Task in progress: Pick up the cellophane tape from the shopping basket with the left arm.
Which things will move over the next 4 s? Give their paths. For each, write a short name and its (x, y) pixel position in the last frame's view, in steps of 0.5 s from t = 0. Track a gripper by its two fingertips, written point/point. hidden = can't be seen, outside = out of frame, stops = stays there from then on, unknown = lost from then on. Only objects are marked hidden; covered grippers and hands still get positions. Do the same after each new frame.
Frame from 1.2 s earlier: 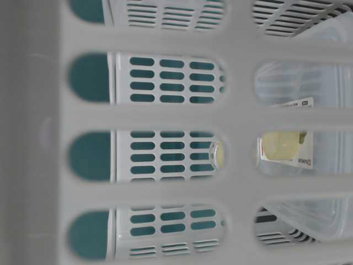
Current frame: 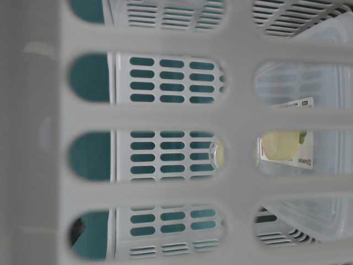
yellowish cellophane tape roll: (280, 138) (280, 138) (280, 138) (228, 134) (163, 129) (99, 125) (66, 129) (75, 122) (109, 119)
black robot gripper: (85, 224)/(77, 221) (150, 154)/(138, 151) (248, 137)/(234, 129) (220, 133)/(207, 126) (160, 130)/(149, 125) (100, 127)/(92, 124) (68, 131)/(61, 128) (77, 124)/(70, 121) (113, 124)/(105, 120)

